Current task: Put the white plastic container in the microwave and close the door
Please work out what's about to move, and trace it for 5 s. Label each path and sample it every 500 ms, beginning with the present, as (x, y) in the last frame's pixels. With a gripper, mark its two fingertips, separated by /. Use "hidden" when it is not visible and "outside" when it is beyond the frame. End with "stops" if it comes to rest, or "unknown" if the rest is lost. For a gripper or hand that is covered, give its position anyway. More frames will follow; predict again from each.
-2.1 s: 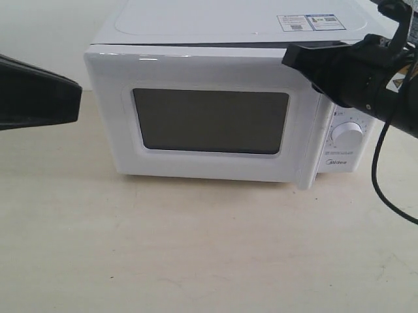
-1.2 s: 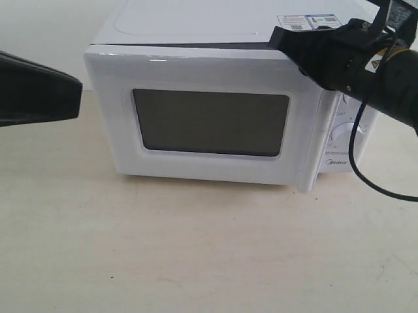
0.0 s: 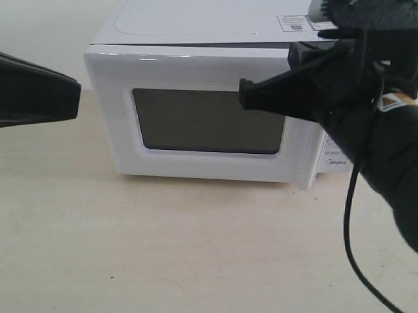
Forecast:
robot's left gripper: (82, 98)/(84, 100) (82, 98)/(84, 100) (82, 98)/(84, 100) (82, 96)/(84, 98) (82, 93)/(84, 94) (82, 92)/(84, 94) (82, 96)/(84, 97) (82, 100)/(84, 102) (76, 96)/(78, 98) outside outside
robot's right gripper: (297, 49)/(297, 49) (293, 83)/(293, 83) (296, 72)/(296, 72) (296, 58)/(296, 58) (306, 54)/(306, 54) (290, 52)/(290, 52) (318, 21)/(318, 21) outside outside stops

